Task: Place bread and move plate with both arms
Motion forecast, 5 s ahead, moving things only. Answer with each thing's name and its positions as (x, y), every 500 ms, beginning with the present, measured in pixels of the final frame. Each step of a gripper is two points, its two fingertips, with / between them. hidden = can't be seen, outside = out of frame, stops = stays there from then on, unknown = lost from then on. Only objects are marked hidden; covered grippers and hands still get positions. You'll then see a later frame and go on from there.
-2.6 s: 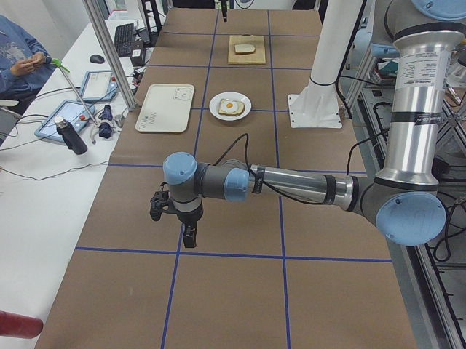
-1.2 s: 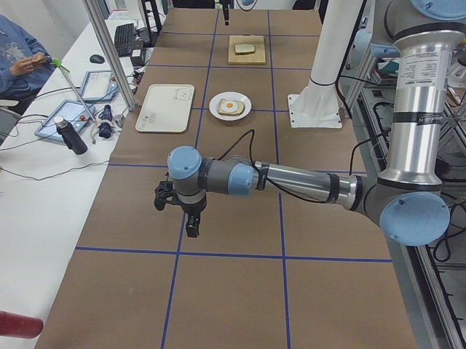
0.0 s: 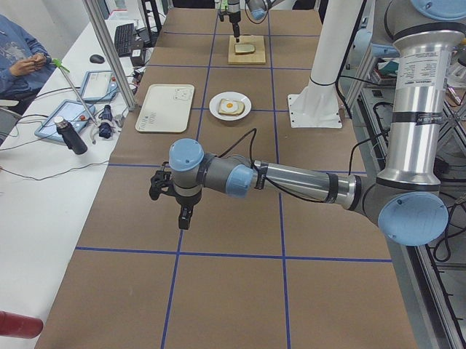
plain bread slice: (245, 49) (245, 49) (245, 50) (246, 51) (246, 52) (246, 52) (246, 52) (246, 52) (246, 52) (239, 54) (232, 57)
robot's right gripper: (240, 46)/(238, 42) (240, 51)/(239, 46) (241, 51)/(240, 50) (241, 51)/(241, 51) (240, 51)/(240, 51) (239, 51)/(239, 50) (240, 52)/(240, 51) (241, 52)/(241, 51) (241, 52)/(241, 52) (240, 48)/(239, 48) (226, 48)/(226, 48)

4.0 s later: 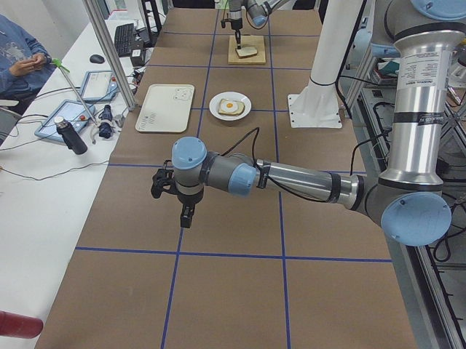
plain bread slice: (246, 52) (239, 54) (232, 57) (230, 68) (232, 86) (234, 103) stops
robot's left gripper: (188, 224)/(194, 201) (188, 224)/(194, 201) (189, 222)/(195, 198) (191, 223)/(197, 199) (190, 220)/(195, 196) (190, 218)/(195, 194) (192, 205)/(197, 183) (204, 161)/(205, 142) (220, 133)/(220, 118) (224, 128)/(223, 113) (230, 122)/(228, 110)
robot's right gripper: (241, 52)/(241, 52) (240, 48)/(240, 48) (227, 47)/(227, 47) (222, 67)/(222, 67) (226, 89)/(227, 89) (229, 96)/(230, 96) (229, 96)/(229, 96) (224, 92)/(228, 90) (216, 71)/(221, 68) (215, 53)/(217, 50) (217, 43)/(217, 39)

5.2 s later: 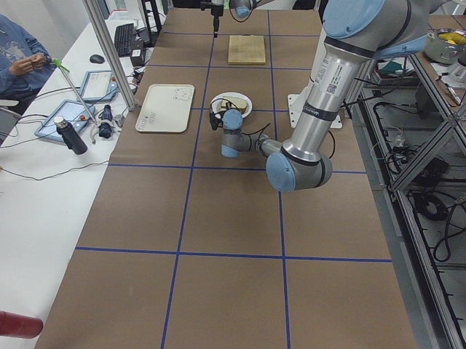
plain bread slice: (234, 103) (234, 103) (231, 100) (228, 96) (221, 93) (195, 93) (170, 94) (160, 105) stops
white plate with egg toast: (231, 106) (231, 106) (228, 103) (225, 100) (218, 97) (193, 99) (169, 100) (159, 111) (161, 112) stops
robot's left gripper: (232, 123)/(230, 111) (234, 122)/(232, 111) (237, 121)/(235, 112) (237, 115)/(237, 114) (227, 103)/(227, 103) (209, 93)/(208, 92) (185, 105)/(185, 104) (176, 114)/(175, 113) (184, 113)/(178, 106) (198, 117)/(188, 103) (187, 156)/(181, 138)
robot's right gripper: (217, 41)/(217, 37) (217, 39)/(217, 36) (217, 39)/(217, 35) (218, 40)/(218, 36) (219, 36)/(219, 33) (220, 33)/(221, 30) (222, 32)/(223, 28) (222, 32)/(223, 28) (222, 31)/(223, 28) (221, 31)/(222, 27) (219, 27)/(220, 22)

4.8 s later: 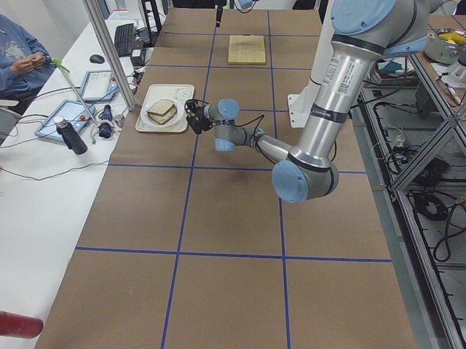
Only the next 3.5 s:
robot's left gripper: (195, 135)/(186, 118) (174, 190)/(175, 171) (171, 228)/(179, 208) (182, 230)/(192, 208) (190, 228)/(198, 205) (192, 232)/(199, 209) (191, 231)/(197, 207) (189, 229)/(196, 206)
robot's right gripper: (219, 29)/(221, 25) (219, 25)/(219, 19) (218, 25)/(218, 19) (215, 21)/(216, 15) (218, 16)/(217, 10) stops

